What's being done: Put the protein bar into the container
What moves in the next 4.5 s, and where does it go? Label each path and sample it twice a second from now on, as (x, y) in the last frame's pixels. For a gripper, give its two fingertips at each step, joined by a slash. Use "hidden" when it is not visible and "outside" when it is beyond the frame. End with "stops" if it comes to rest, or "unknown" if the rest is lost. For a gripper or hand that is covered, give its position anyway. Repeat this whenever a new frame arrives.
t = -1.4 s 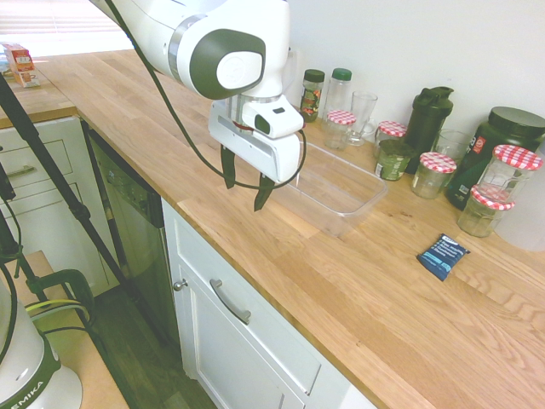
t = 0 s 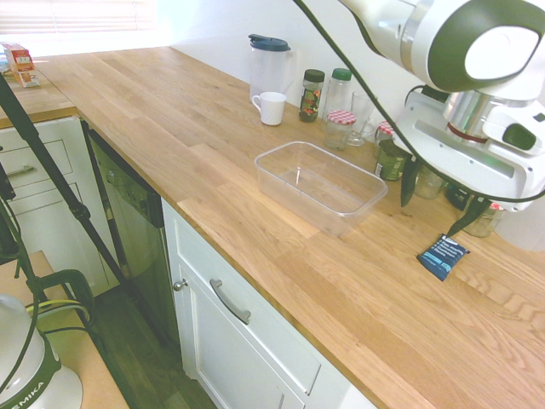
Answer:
blue protein bar: (443, 256) (443, 256) (443, 256) (444, 258) (446, 259) (432, 234) (412, 200) (368, 189) (336, 183) (333, 176)
gripper: (449, 233)/(408, 204) (458, 260)/(418, 233) (455, 275)/(416, 249) (458, 273)/(419, 248) (456, 272)/(427, 254) (454, 265)/(435, 254) (444, 214)/(424, 204) (351, 202)/(334, 195) (337, 192)/(322, 186) (336, 180)/(322, 174)

